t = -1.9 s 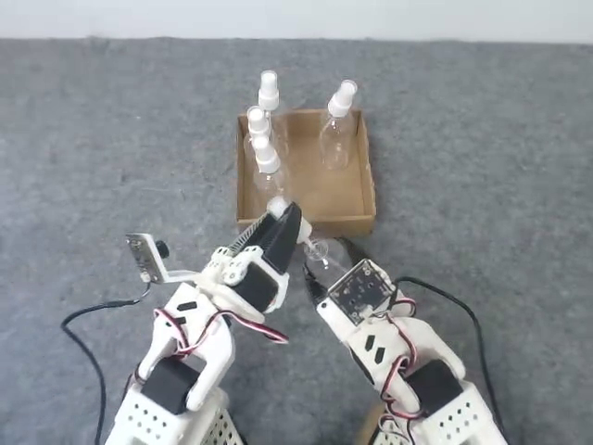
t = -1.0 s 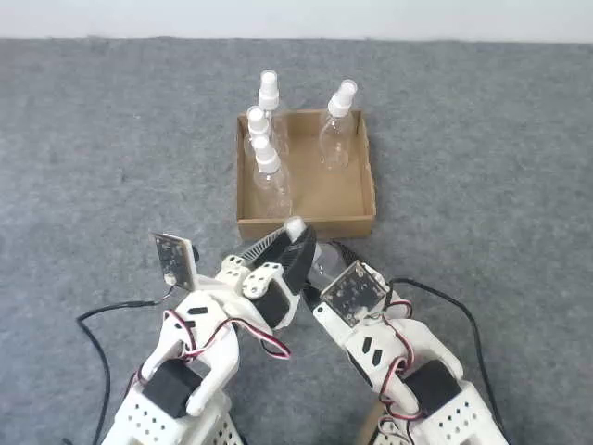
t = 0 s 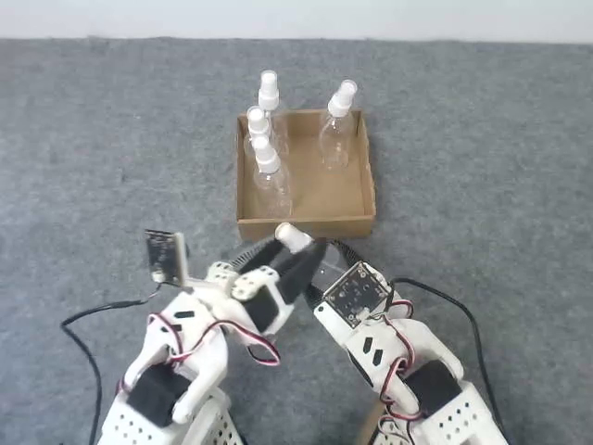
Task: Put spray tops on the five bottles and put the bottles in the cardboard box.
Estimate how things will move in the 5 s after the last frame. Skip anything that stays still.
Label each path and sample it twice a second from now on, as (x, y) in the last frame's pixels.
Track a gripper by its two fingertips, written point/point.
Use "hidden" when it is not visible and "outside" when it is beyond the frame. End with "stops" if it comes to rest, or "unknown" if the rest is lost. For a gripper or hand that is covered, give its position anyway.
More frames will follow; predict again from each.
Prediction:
white spray top: (299, 243) (299, 243) (300, 243) (305, 246) (301, 247) (315, 255) (335, 273) (338, 281) (344, 280) (353, 277) (359, 277)
clear plastic bottle: (332, 269) (332, 269) (332, 269) (332, 270) (332, 269) (330, 268) (328, 266) (327, 266) (334, 267) (343, 266) (350, 269)
left gripper: (284, 238)/(325, 238) (233, 209)/(275, 200) (239, 215)/(279, 207) (252, 216)/(294, 212) (231, 212)/(272, 203) (252, 221)/(293, 218) (284, 235)/(328, 241) (258, 229)/(299, 228) (229, 219)/(271, 211) (200, 227)/(232, 219) (183, 233)/(196, 230)
right gripper: (300, 267)/(331, 240) (299, 267)/(331, 240) (300, 267)/(332, 240) (302, 268)/(332, 241) (300, 266)/(330, 240) (300, 267)/(331, 240) (302, 268)/(333, 241) (301, 268)/(331, 240) (310, 270)/(342, 244) (320, 263)/(352, 240) (326, 263)/(358, 241)

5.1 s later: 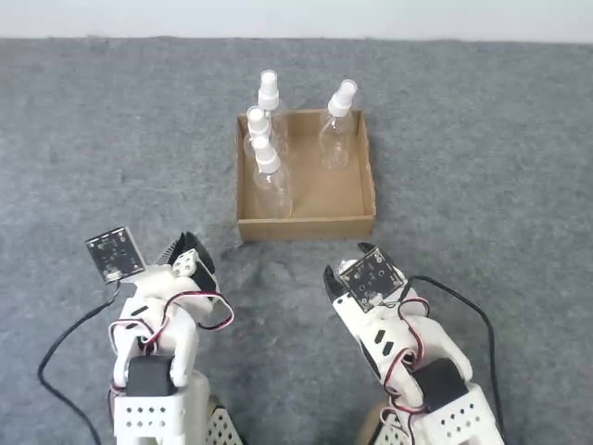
white spray top: (359, 278) (373, 261) (379, 233) (369, 198) (360, 169) (357, 169) (355, 175) (356, 172) (359, 167) stops
clear plastic bottle: (350, 270) (359, 244) (362, 210) (354, 193) (347, 180) (347, 185) (347, 192) (347, 192) (351, 193) stops
right gripper: (327, 265)/(359, 243) (333, 239)/(371, 216) (331, 207)/(375, 180) (327, 185)/(369, 166) (325, 169)/(363, 156) (326, 174)/(364, 163) (323, 186)/(364, 173) (323, 185)/(364, 172) (326, 188)/(383, 171) (329, 191)/(397, 172) (334, 196)/(402, 176)

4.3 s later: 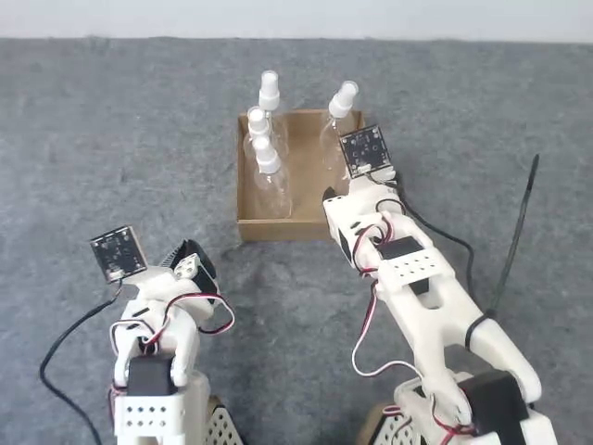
left gripper: (184, 240)/(191, 239) (184, 240)/(191, 239) (184, 240)/(191, 239) (184, 240)/(191, 239) (184, 240)/(191, 239) (184, 240)/(191, 239) (184, 240)/(191, 239) (184, 240)/(191, 239) (179, 249)/(186, 247) (173, 259)/(179, 258) (167, 270)/(172, 268)
right gripper: (327, 189)/(395, 171) (332, 194)/(400, 174) (337, 200)/(405, 178) (342, 205)/(410, 182) (353, 217)/(415, 198) (363, 229)/(414, 215) (373, 241)/(410, 231) (383, 252)/(406, 247) (389, 269)/(406, 266) (395, 288)/(408, 285) (400, 307)/(410, 304)

